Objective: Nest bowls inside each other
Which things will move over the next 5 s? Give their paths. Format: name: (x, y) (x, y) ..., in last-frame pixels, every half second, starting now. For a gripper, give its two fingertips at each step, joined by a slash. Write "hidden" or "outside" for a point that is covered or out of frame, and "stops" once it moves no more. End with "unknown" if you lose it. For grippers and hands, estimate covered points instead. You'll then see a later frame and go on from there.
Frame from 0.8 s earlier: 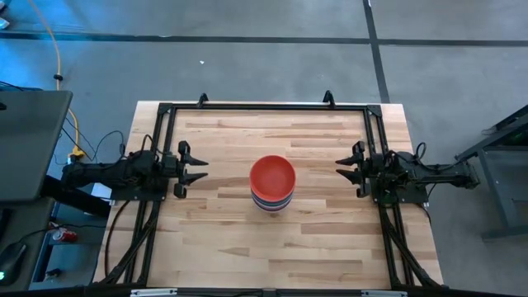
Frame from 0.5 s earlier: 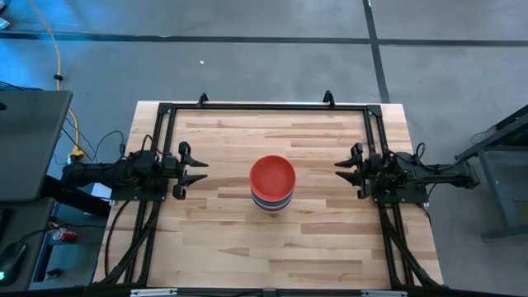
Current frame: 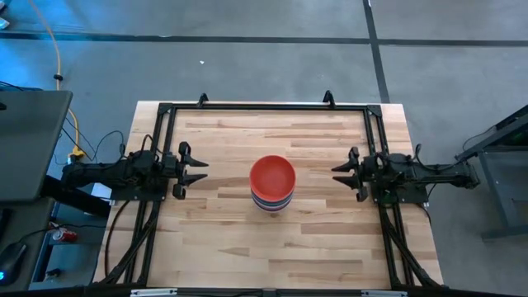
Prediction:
robot's right gripper: (332, 177)/(331, 170) (331, 179)/(330, 172) (337, 193)/(334, 186) (337, 185)/(335, 177) (332, 176)/(331, 169) (332, 176)/(331, 169) (331, 175)/(331, 168) (331, 175)/(330, 168) (331, 175)/(330, 168) (328, 173)/(328, 166) (331, 167)/(331, 160)

